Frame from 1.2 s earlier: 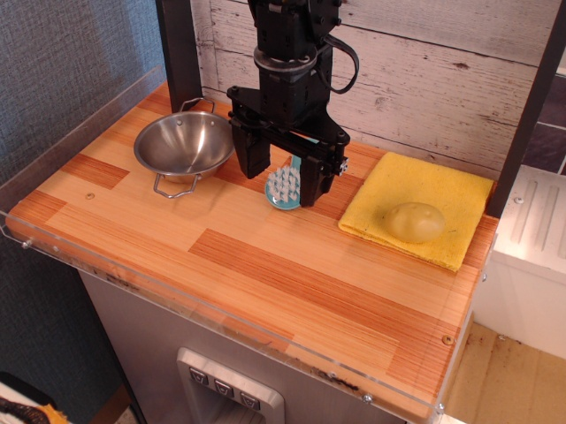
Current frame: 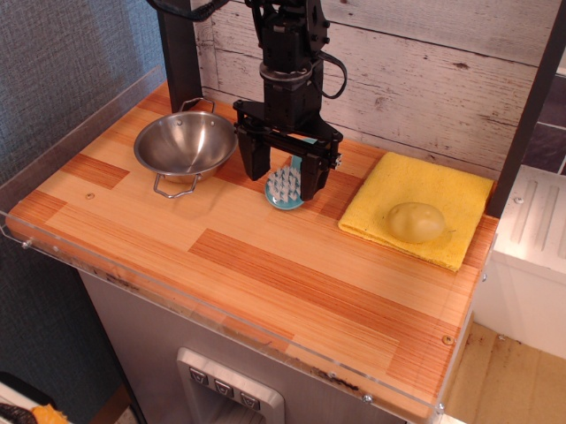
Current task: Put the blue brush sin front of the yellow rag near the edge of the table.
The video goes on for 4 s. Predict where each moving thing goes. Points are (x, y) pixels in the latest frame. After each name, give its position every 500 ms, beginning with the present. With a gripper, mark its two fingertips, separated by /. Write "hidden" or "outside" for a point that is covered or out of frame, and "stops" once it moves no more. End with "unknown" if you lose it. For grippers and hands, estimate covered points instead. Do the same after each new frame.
blue brush: (294, 175) (295, 175) (296, 169) (307, 179) (351, 273) (378, 308) (389, 314) stops
black robot gripper: (257, 177)/(309, 198) (261, 190)/(309, 208) (260, 195)/(308, 212) (262, 206)/(315, 231) (302, 295)/(356, 332) (332, 326)/(393, 367) (337, 298)/(405, 343) (297, 231)/(361, 273) (243, 185)/(304, 219)

